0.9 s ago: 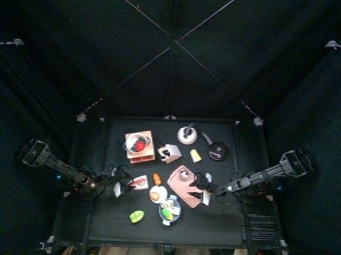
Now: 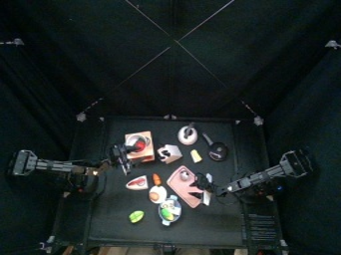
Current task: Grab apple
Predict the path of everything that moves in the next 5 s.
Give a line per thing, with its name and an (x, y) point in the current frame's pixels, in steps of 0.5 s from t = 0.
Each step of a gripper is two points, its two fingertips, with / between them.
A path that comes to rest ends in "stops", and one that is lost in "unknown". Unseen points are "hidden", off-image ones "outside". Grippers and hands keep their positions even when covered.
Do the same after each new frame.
robot's left gripper: (137, 147)/(141, 157) (141, 136)/(146, 145) (143, 137)/(147, 148) (139, 140)/(142, 152) (134, 133)/(139, 143) (135, 127)/(141, 137) (140, 130)/(144, 142) (135, 117)/(141, 130) (133, 118)/(137, 130) (128, 114)/(134, 126) (130, 137)/(136, 148)

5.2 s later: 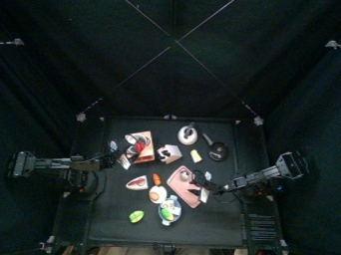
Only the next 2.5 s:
robot's left gripper: (131, 145)/(138, 154) (132, 144)/(140, 153) (135, 144)/(142, 153) (133, 140)/(141, 148) (132, 139)/(140, 147) (131, 138)/(139, 146)

